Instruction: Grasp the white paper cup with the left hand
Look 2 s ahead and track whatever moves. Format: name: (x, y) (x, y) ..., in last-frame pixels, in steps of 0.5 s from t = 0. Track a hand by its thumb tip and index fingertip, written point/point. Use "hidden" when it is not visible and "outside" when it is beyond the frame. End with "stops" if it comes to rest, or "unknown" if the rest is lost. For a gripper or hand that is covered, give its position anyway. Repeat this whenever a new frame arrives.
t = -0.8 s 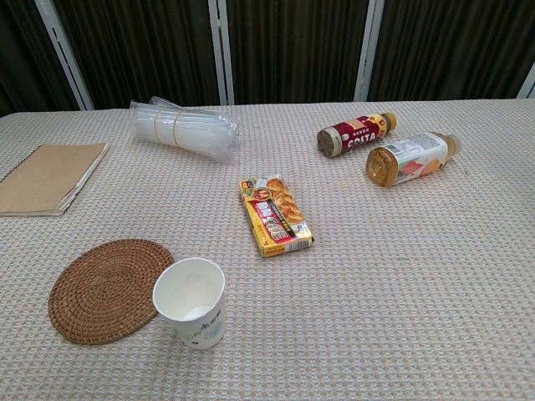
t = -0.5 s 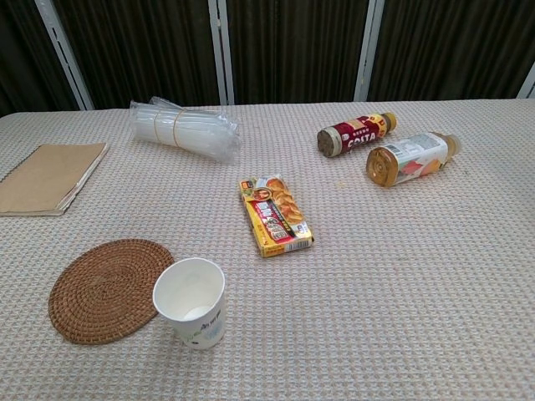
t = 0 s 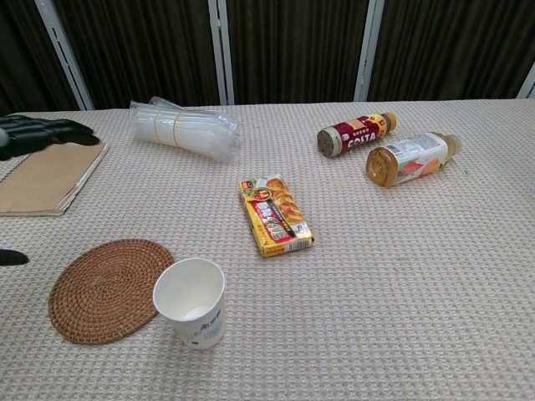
white paper cup: (191, 302) (191, 302) (191, 300) (148, 256) (106, 240)
robot hand: (28, 259)/(99, 140) (152, 317)/(254, 235) (166, 317)/(225, 267) (131, 274)/(167, 234) (89, 258)/(126, 215)

